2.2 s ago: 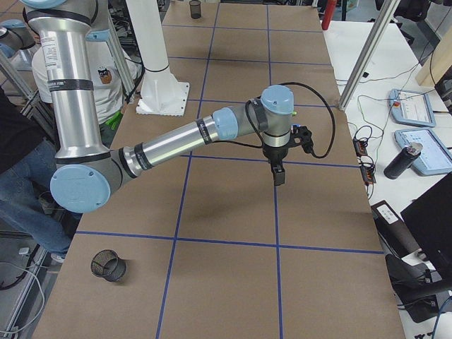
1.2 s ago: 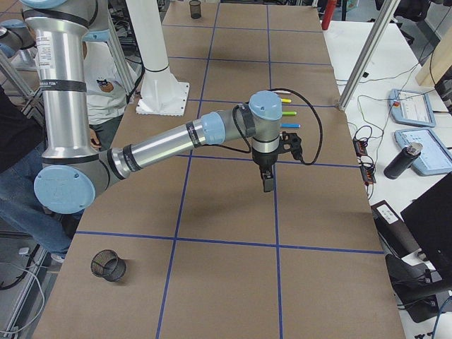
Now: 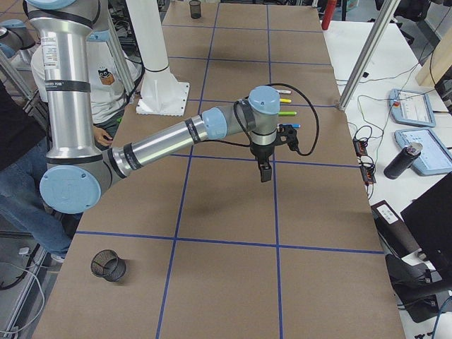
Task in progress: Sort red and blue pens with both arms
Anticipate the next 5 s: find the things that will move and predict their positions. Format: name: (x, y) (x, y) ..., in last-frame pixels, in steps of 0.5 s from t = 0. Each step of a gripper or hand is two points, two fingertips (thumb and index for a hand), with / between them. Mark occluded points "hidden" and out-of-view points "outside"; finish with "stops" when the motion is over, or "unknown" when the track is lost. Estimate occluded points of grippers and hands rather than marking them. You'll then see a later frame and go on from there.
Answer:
hand on the left: (112, 138)/(111, 143) (110, 139)/(110, 144) (109, 141)/(109, 145) outside outside outside outside outside outside (122, 105)/(126, 109) (121, 105)/(125, 109)
robot's left gripper: outside/(254, 4) outside/(254, 4) outside/(254, 4) (259, 1)/(255, 7) (263, 16)/(259, 22) (269, 37)/(266, 43) (270, 58)/(268, 66) (277, 72)/(276, 80) (279, 79)/(278, 87) (283, 85)/(282, 92) (285, 87)/(284, 93)
robot's right gripper: (259, 161)/(264, 181) (255, 155)/(261, 175) (258, 149)/(262, 169) (258, 149)/(262, 168) (257, 148)/(261, 167) (257, 149)/(261, 168) (256, 148)/(260, 167) (255, 147)/(259, 166) (254, 146)/(258, 165) (255, 143)/(258, 161) (255, 142)/(258, 161)

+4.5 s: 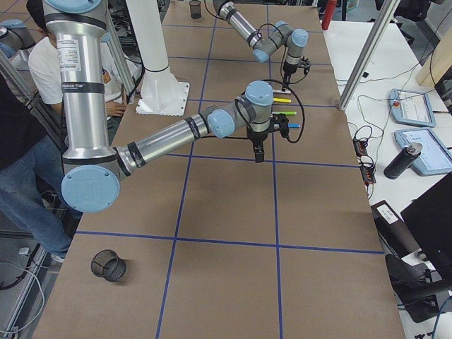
white pen with red cap: (279, 91) (279, 91) (279, 91) (279, 91) (279, 91) (279, 91) (282, 83) (274, 69) (266, 47) (259, 27) (253, 12)
hand on the left: (122, 105)/(126, 109) (121, 105)/(125, 109) (120, 106)/(124, 110) (119, 107)/(123, 111) outside outside outside outside outside (109, 145)/(108, 150) (109, 145)/(108, 150)
robot's left gripper: (283, 85)/(282, 92) (285, 87)/(284, 93) (283, 89)/(282, 94) (283, 92)/(282, 93) (283, 92)/(282, 93) (285, 90)/(284, 91) (285, 82)/(285, 83) (277, 65)/(277, 67) (269, 44)/(269, 45) (264, 25)/(264, 26) (258, 9)/(258, 10)
robot's right gripper: (255, 143)/(258, 161) (255, 142)/(258, 161) (255, 143)/(258, 161) (254, 143)/(257, 162) (254, 143)/(257, 162) (254, 142)/(257, 161) (255, 142)/(259, 161) (260, 139)/(263, 157) (266, 129)/(268, 147) (267, 118)/(269, 134) (273, 113)/(274, 128)

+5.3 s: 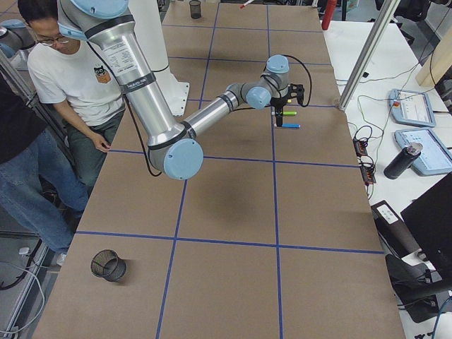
white pen with red cap: (249, 1) hidden hidden hidden (195, 4) (195, 6) stops
robot's left gripper: outside/(253, 1) outside outside outside outside outside outside outside outside outside outside
robot's right gripper: (278, 111)/(279, 126) (282, 109)/(282, 123) (282, 108)/(282, 123) (282, 109)/(282, 124) (282, 110)/(282, 124) (282, 110)/(282, 125) (283, 111)/(282, 125) (287, 111)/(286, 125) (288, 113)/(287, 125) (286, 118)/(285, 130) (285, 120)/(285, 130)

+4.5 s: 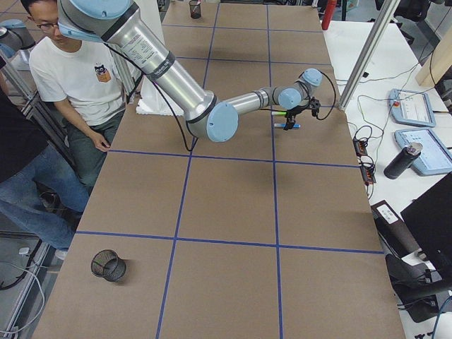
blue pen: (287, 126) (287, 126) (287, 126) (287, 126) (287, 126) (287, 126) (290, 125) (298, 122) (297, 126) (290, 136) (283, 145)
hand on the left: (109, 145)/(108, 150) (109, 145)/(108, 150) (109, 145)/(108, 150) (109, 145)/(108, 150) (109, 145)/(108, 150) (71, 80)/(67, 78) (49, 41)/(44, 35) (88, 108)/(88, 110) (99, 137)/(102, 143) (93, 141)/(97, 150) (82, 152)/(85, 163)
robot's right gripper: (286, 118)/(285, 130) (285, 120)/(285, 130) (284, 121)/(284, 130) (285, 121)/(285, 128) (283, 122)/(284, 129) (283, 125)/(283, 128) (283, 125)/(283, 127) (293, 119)/(293, 121) (298, 122)/(299, 125) (288, 134)/(288, 137) (279, 144)/(279, 147)

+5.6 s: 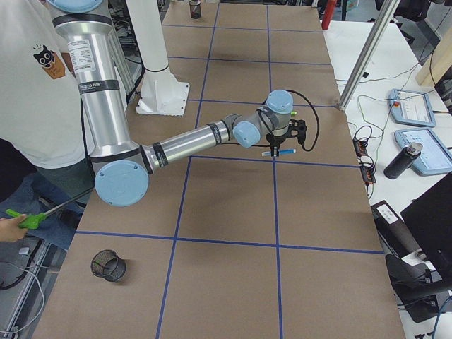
blue pen: (278, 153) (266, 170) (254, 187) (242, 205) (221, 217) (200, 227) (177, 233) (154, 239) (139, 242) (130, 244) (122, 247)
hand on the left: (25, 216)/(27, 229) (34, 215)/(36, 226) (43, 214)/(44, 224) (52, 213)/(53, 221) outside outside outside outside outside outside outside
robot's right gripper: (274, 151)/(274, 154) (268, 165)/(267, 169) (256, 185)/(256, 189) (238, 202)/(237, 206) (218, 217)/(217, 221) (193, 228)/(193, 232) (167, 233)/(166, 238) (143, 238)/(142, 243) (135, 236)/(135, 240) (135, 237)/(134, 242) (124, 244)/(123, 248)

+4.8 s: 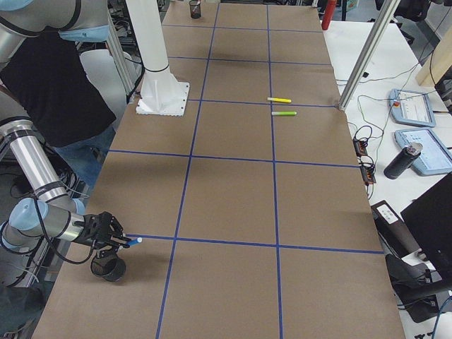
blue pen: (125, 245) (118, 251) (113, 255) (107, 259) (105, 261) (103, 264) stops
robot's left gripper: outside outside outside outside outside outside outside outside outside (261, 1)/(262, 2) (259, 3)/(260, 7)
robot's right gripper: (129, 242)/(128, 246) (120, 247)/(119, 252) (122, 250)/(120, 255) (112, 254)/(109, 259) (108, 258)/(106, 263) (112, 254)/(104, 268) (121, 244)/(108, 269) (168, 251)/(158, 280) (236, 238)/(232, 269) (280, 196)/(284, 222) (282, 175)/(288, 197)

